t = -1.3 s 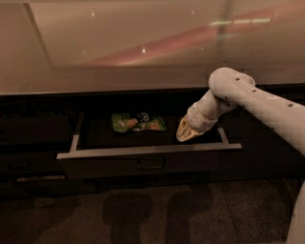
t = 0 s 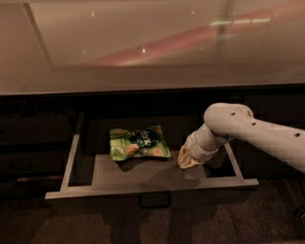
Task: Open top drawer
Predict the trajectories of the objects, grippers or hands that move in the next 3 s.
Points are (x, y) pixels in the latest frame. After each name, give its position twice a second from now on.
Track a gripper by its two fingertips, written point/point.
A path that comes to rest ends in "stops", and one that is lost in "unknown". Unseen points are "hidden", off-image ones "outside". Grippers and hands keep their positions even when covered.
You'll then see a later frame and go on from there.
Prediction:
robot gripper: (179, 164)/(182, 167) (177, 157)/(180, 161) (175, 153)/(178, 157) (171, 165)/(175, 170) (169, 173)/(173, 178) (168, 172)/(173, 178) (166, 168)/(173, 179)

